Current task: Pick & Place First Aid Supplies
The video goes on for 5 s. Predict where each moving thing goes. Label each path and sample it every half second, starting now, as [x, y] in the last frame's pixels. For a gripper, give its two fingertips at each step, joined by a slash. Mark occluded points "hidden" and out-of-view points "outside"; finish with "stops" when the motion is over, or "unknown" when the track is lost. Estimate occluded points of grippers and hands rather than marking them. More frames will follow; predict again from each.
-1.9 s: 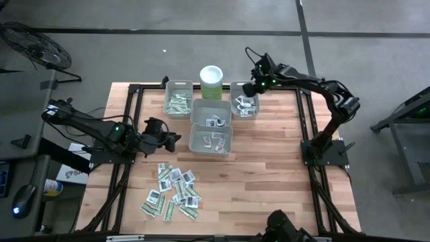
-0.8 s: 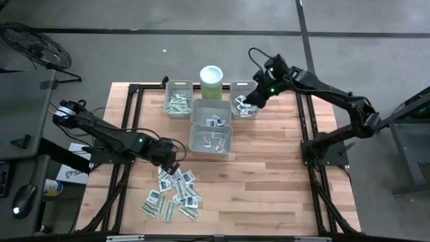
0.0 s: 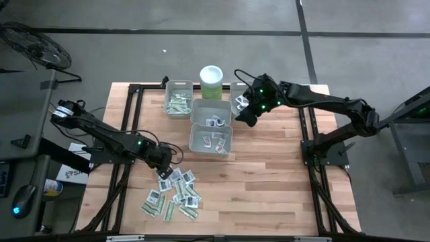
green and white wrapped bandage: [165, 173] [165, 173] [165, 173] [165, 173] [166, 173] [166, 172] hidden hidden hidden [180, 99] [182, 97]
robot's left gripper: [162, 166]/[166, 170] [165, 164]/[169, 168] [166, 166]/[169, 170] [167, 167]/[170, 170] [168, 168]/[169, 169] [170, 168]/[170, 168] [170, 149]/[170, 149] [169, 117]/[169, 117] [170, 95]/[170, 95] [176, 93]/[176, 93] [175, 95]/[175, 95]
robot's right gripper: [236, 119]/[239, 114] [234, 127]/[238, 121] [232, 131]/[237, 125] [231, 134]/[236, 128] [231, 134]/[237, 128] [231, 134]/[237, 128] [231, 132]/[237, 126] [232, 130]/[237, 124] [232, 127]/[237, 120] stops

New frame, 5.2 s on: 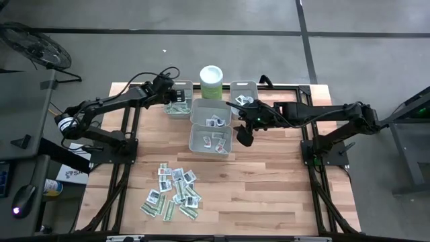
robot's left gripper: [173, 96]/[176, 95] [171, 98]/[176, 99] [165, 114]/[170, 117] [158, 137]/[162, 140] [152, 160]/[154, 165] [151, 170]/[153, 174] [149, 172]/[151, 176] [149, 171]/[152, 175] [150, 170]/[153, 174] stops
robot's right gripper: [234, 129]/[238, 120] [229, 130]/[233, 122] [211, 139]/[213, 132] [192, 150]/[193, 146] [187, 156]/[187, 156] [177, 170]/[177, 170] [168, 172]/[168, 172] [167, 171]/[167, 171] [167, 174]/[167, 174] [171, 183]/[171, 183] [167, 178]/[167, 178]

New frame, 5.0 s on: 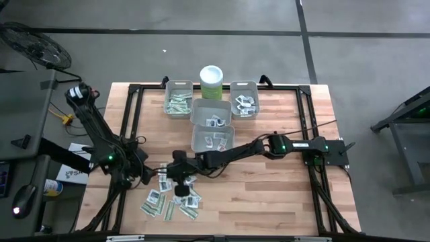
white packet with red label: [165, 171] [165, 171] [165, 171] [165, 171] [165, 171] [165, 171] [165, 171] [167, 171] [166, 171] [166, 169] [170, 161]
robot's left gripper: [153, 171]/[156, 174] [153, 172]/[156, 175] [153, 172]/[156, 175] [154, 172]/[158, 173] [156, 169]/[160, 170] [157, 172]/[161, 173] [159, 172]/[163, 173] [161, 172]/[164, 172] [162, 172]/[162, 172] [162, 171]/[162, 171] [167, 162]/[167, 162]
robot's right gripper: [167, 177]/[167, 177] [167, 173]/[167, 173] [171, 173]/[171, 173] [172, 174]/[172, 174] [172, 174]/[172, 174] [172, 174]/[172, 174] [172, 174]/[172, 174] [172, 174]/[172, 174] [172, 174]/[172, 174] [170, 170]/[171, 169] [185, 147]/[185, 147]

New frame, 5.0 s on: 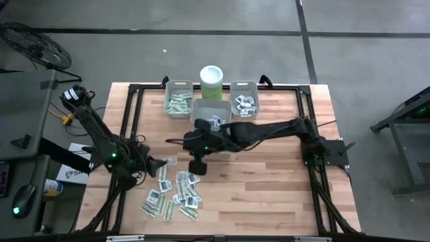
white packet with red label: [170, 161] [171, 150] [183, 138] [196, 139] [209, 140] [208, 142] stops
robot's left gripper: [166, 163]/[166, 163] [168, 151]/[168, 151] [179, 139]/[179, 139] [195, 134]/[195, 134] [206, 139]/[206, 139] [203, 139]/[205, 139] [193, 138]/[195, 139] [173, 154]/[173, 158] [166, 159]/[166, 167] [163, 159]/[163, 168] [161, 162]/[161, 167]
robot's right gripper: [184, 149]/[184, 149] [200, 144]/[200, 144] [205, 149]/[205, 149] [235, 135]/[235, 135] [248, 134]/[248, 134] [249, 138]/[249, 138] [251, 142]/[251, 142] stops

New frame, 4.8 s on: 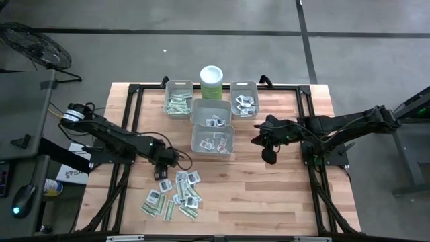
green and white wrapped bandage: [163, 172] [163, 169] [173, 162] [179, 134] [178, 123] [178, 112] [178, 104] [178, 104] hidden hidden [177, 104]
robot's left gripper: [161, 161]/[162, 168] [161, 164]/[161, 165] [173, 163]/[173, 163] [174, 136]/[174, 136] [173, 107]/[173, 107] [177, 103]/[177, 103] [173, 100]/[174, 100] [170, 102]/[174, 103] [171, 117]/[174, 120] [176, 157]/[179, 160] [175, 180]/[178, 183]

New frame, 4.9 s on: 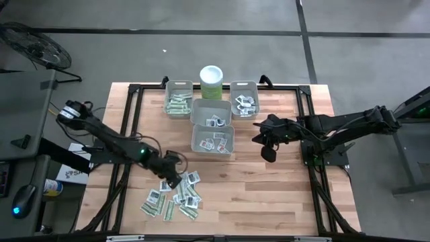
green and white wrapped bandage: [180, 190] [180, 190] [180, 190] [181, 190] [182, 191] [183, 191] [183, 191] [184, 192] [184, 193] [183, 184] [182, 175]
robot's left gripper: [175, 177]/[178, 180] [172, 183]/[176, 184] [173, 182]/[176, 182] [177, 185]/[183, 186] [178, 185]/[183, 187] [179, 185]/[185, 187] [181, 187]/[186, 188] [183, 187]/[183, 188] [183, 188]/[183, 188] [182, 183]/[182, 183] [181, 165]/[181, 165]
robot's right gripper: [252, 141]/[252, 141] [252, 138]/[252, 138] [252, 138]/[252, 138] [252, 135]/[252, 135] [252, 135]/[252, 135] [251, 141]/[251, 141] [250, 141]/[250, 141] [249, 143]/[249, 143] [248, 156]/[248, 156] stops

